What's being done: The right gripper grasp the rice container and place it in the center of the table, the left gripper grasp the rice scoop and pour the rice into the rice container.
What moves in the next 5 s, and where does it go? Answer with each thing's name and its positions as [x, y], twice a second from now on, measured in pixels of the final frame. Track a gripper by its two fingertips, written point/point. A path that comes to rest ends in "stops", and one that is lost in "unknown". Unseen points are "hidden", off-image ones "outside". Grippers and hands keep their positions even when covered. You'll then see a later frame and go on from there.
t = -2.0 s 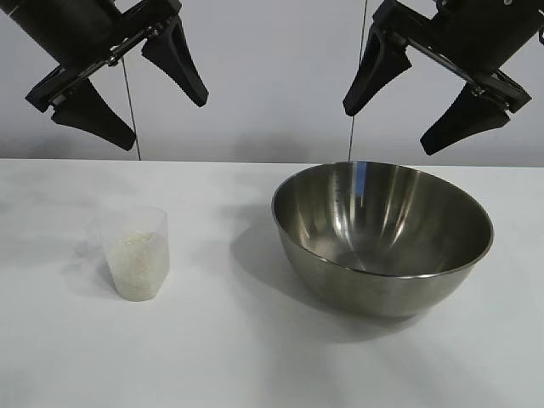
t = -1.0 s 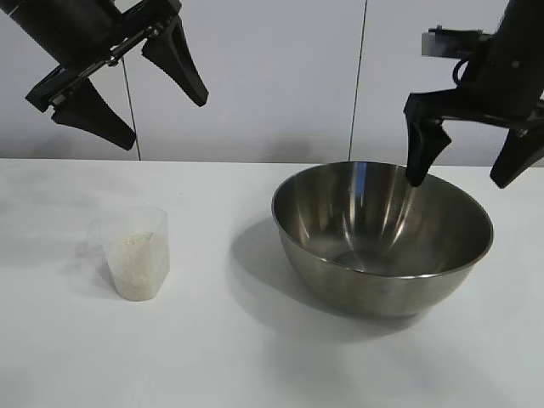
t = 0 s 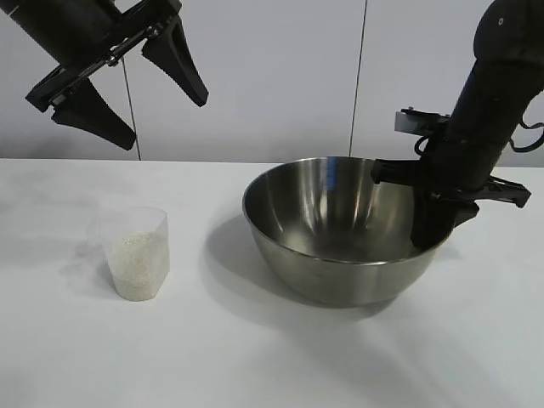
stainless steel bowl: [347, 229] [334, 229] [335, 229] [335, 230] [335, 230] [334, 230] [324, 229] [309, 218] [285, 252] [282, 265] [281, 268]
right gripper: [420, 246]/[432, 243] [422, 205]/[431, 205] [423, 205]/[432, 205] [402, 206]/[445, 212] [392, 233]/[436, 243] [395, 239]/[416, 241] [394, 243]/[406, 241] [379, 233]/[391, 232] [359, 249]/[375, 248] [354, 255]/[377, 253] outside

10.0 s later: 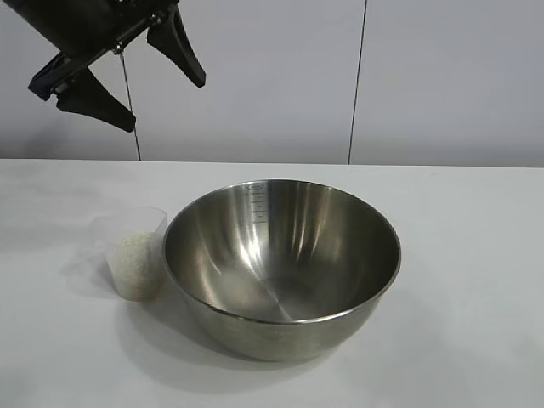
clear plastic rice scoop cup: [133, 251] [133, 251] [133, 251] [133, 251] [133, 251] [133, 251] [133, 251] [128, 250] [125, 248] [124, 249] [121, 232]
left gripper: [132, 127]/[201, 83] [151, 18]/[154, 7] [94, 85]/[94, 73] [41, 205]/[42, 194] [42, 279]/[44, 270] [69, 284]/[71, 275] [89, 265]/[91, 257] [99, 241]/[94, 233] [104, 230]/[94, 219] [106, 226]/[95, 216] [104, 204]/[92, 195]

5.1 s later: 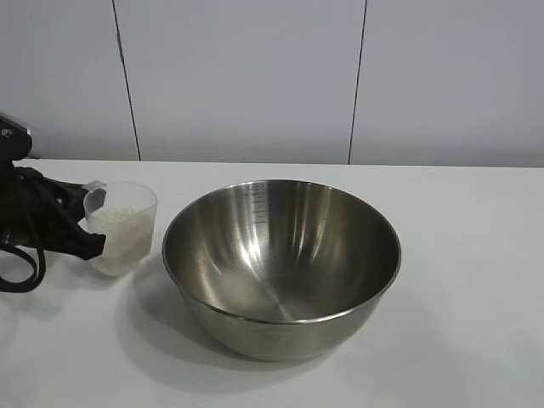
clear plastic rice scoop cup: [120, 226] [119, 168] [143, 119] [198, 122] [224, 146] [206, 158] [218, 149] [231, 156] [244, 162] [240, 160] [233, 155]
left gripper: [103, 196]/[91, 188] [101, 136]/[88, 128] [129, 80]/[117, 69] [192, 79]/[187, 67] [235, 103]/[242, 93] [230, 117]/[240, 107] [244, 105]/[254, 96] [261, 117]/[271, 108] [277, 128]/[287, 118] [274, 130]/[285, 121] [270, 132]/[282, 125]

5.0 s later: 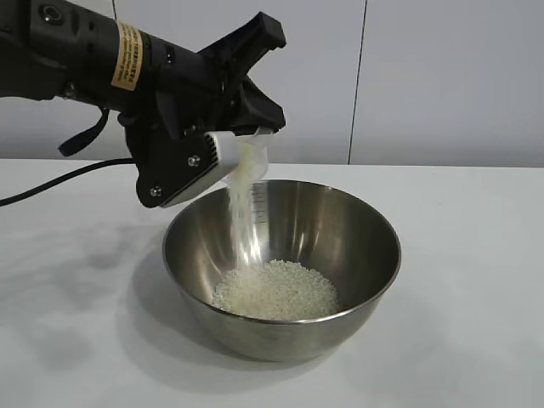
clear plastic rice scoop cup: [233, 156] [230, 152] [230, 152] [245, 154] [273, 157] [302, 116] hidden [47, 149] [58, 220] [65, 222] [72, 244]
left gripper: [270, 132]/[282, 125] [269, 134]/[281, 128] [269, 136]/[280, 131] [281, 129]/[292, 122] [304, 115]/[313, 104] [309, 69]/[316, 56] outside [11, 133]/[5, 122] [29, 200]/[18, 191] [38, 202]/[27, 193] [46, 223]/[35, 214]

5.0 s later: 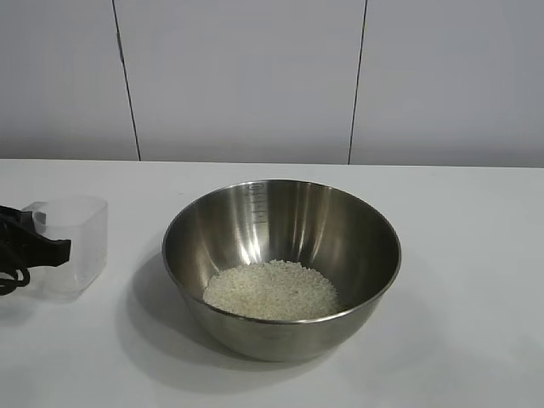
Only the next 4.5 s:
clear plastic rice scoop cup: [71, 244] [79, 247] [85, 250] stops
left gripper: [44, 223]/[33, 213] [50, 247]/[45, 238] [49, 281]/[52, 272] [28, 303]/[31, 294] outside outside outside [30, 185]/[33, 173] [38, 100]/[44, 84] outside

